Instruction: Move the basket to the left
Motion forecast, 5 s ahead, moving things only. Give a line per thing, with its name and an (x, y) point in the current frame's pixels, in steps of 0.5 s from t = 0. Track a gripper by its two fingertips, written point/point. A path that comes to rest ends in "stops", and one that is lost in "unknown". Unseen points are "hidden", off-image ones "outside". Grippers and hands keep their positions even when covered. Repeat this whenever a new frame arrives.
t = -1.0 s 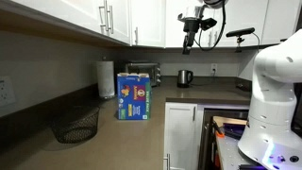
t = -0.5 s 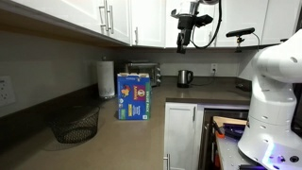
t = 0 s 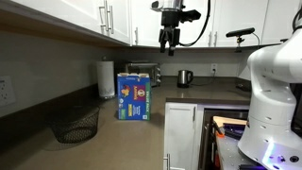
black wire mesh basket: (75, 124) (75, 124) (75, 124) (75, 124) (75, 124) (75, 124) (75, 124) (75, 125) (76, 127) (77, 129) (80, 134)
gripper: (162, 53)/(170, 56) (136, 56)/(145, 61) (127, 67)/(137, 73) (125, 71)/(136, 77) (124, 77)/(135, 85) (119, 96)/(130, 108) (104, 100)/(115, 117) (91, 108)/(100, 125) (91, 126)/(96, 138) (91, 135)/(92, 138) (97, 141)/(97, 141)

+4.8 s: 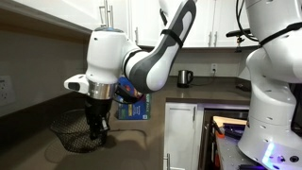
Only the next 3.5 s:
black wire mesh basket: (79, 131) (82, 140) (78, 151) (75, 163) (76, 168) (78, 168) stops
gripper: (93, 138)/(94, 139) (101, 146)/(102, 146) (108, 156)/(109, 156) outside outside outside (99, 158)/outside (98, 116)/(127, 134)

